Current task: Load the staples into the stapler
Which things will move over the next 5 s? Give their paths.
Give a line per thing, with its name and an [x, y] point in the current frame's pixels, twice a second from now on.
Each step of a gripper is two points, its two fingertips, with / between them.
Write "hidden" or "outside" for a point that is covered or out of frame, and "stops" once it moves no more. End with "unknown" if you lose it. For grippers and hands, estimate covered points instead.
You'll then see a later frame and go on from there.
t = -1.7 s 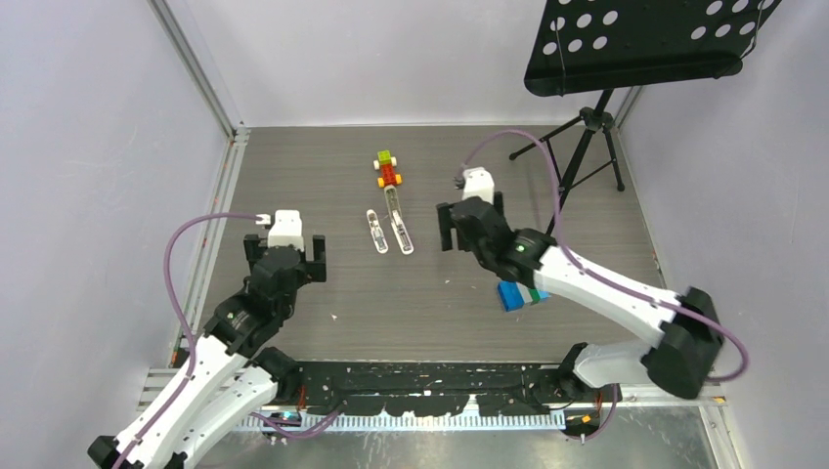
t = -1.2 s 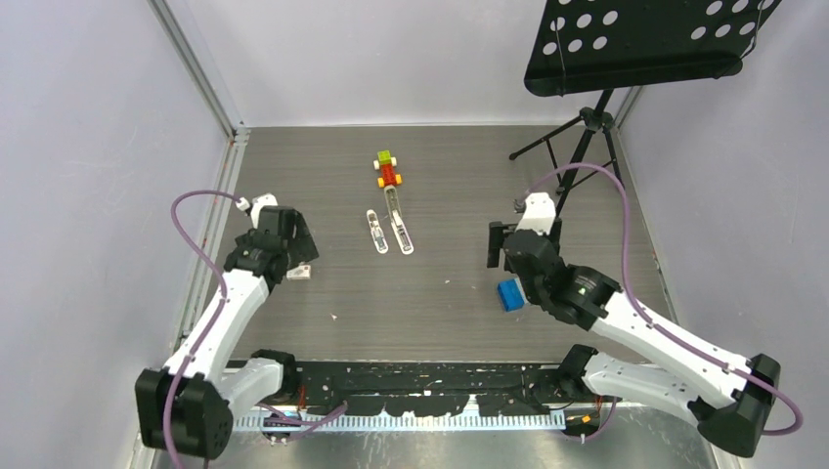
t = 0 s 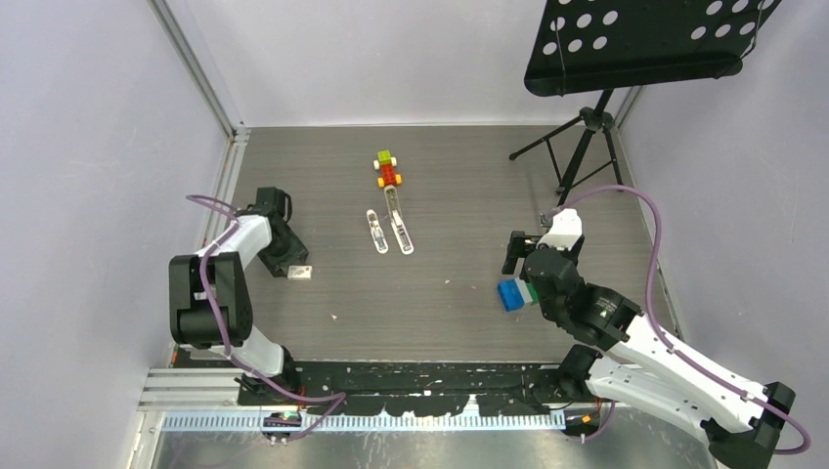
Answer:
white staple box sleeve: [299, 272] [316, 283] [336, 295] [337, 295] [349, 293] [376, 295] [391, 297] stops
robot's left gripper: [285, 273]/[300, 263] [305, 285]/[314, 278] [319, 298]/[336, 281] [316, 303]/[333, 288] [339, 296]/[346, 290] [367, 295]/[372, 293] [382, 296]/[386, 294] [374, 300]/[382, 295] [376, 298]/[381, 295] stops
robot's right gripper: [510, 246]/[547, 247] [510, 246]/[547, 247] [505, 249]/[541, 250] [499, 253]/[535, 251] [486, 258]/[521, 254] [453, 268]/[483, 264] [428, 284]/[447, 283] [409, 289]/[424, 288] [400, 293]/[411, 292] stops

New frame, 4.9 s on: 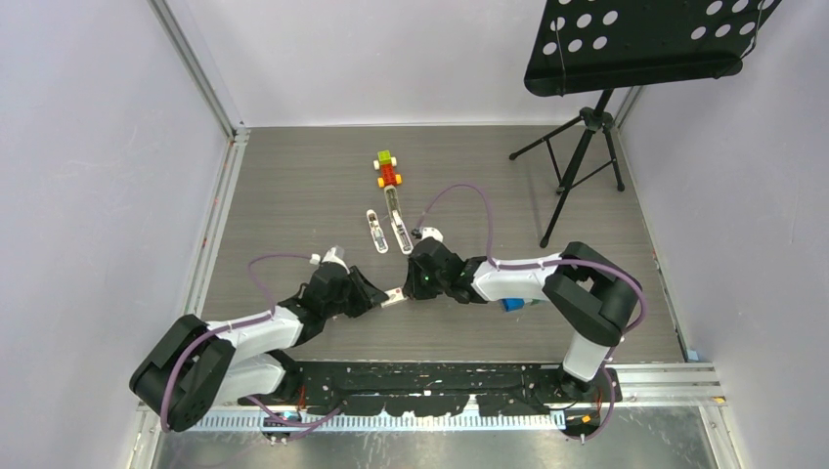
robot's left gripper: [381, 298]/[386, 294] [381, 298]/[386, 295] [388, 296]/[388, 296] [388, 299]/[389, 298] [382, 304]/[388, 300] [362, 302]/[388, 289] [316, 265]/[354, 260] [292, 266]/[333, 270] stops
robot's right gripper: [404, 292]/[405, 292] [409, 291]/[409, 291] [415, 292]/[415, 292] [429, 292]/[429, 292] [435, 294]/[438, 293] [435, 288]/[444, 285] [427, 285]/[437, 282] [425, 290]/[434, 287] [421, 293]/[431, 290] stops

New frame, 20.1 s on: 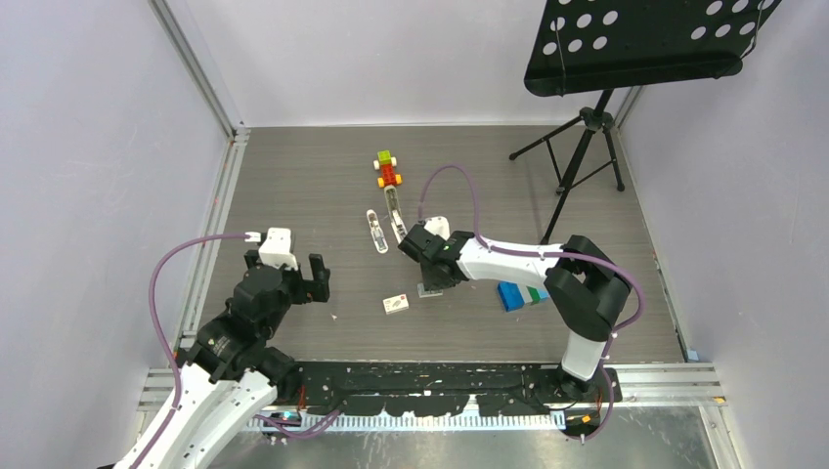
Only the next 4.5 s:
robot's right gripper: [433, 285]/[439, 284] [432, 285]/[438, 284] [439, 283]/[443, 283] [438, 283]/[442, 283] [430, 274]/[433, 273] [424, 243]/[427, 242] [411, 230]/[414, 228] [403, 230]/[406, 229] stops

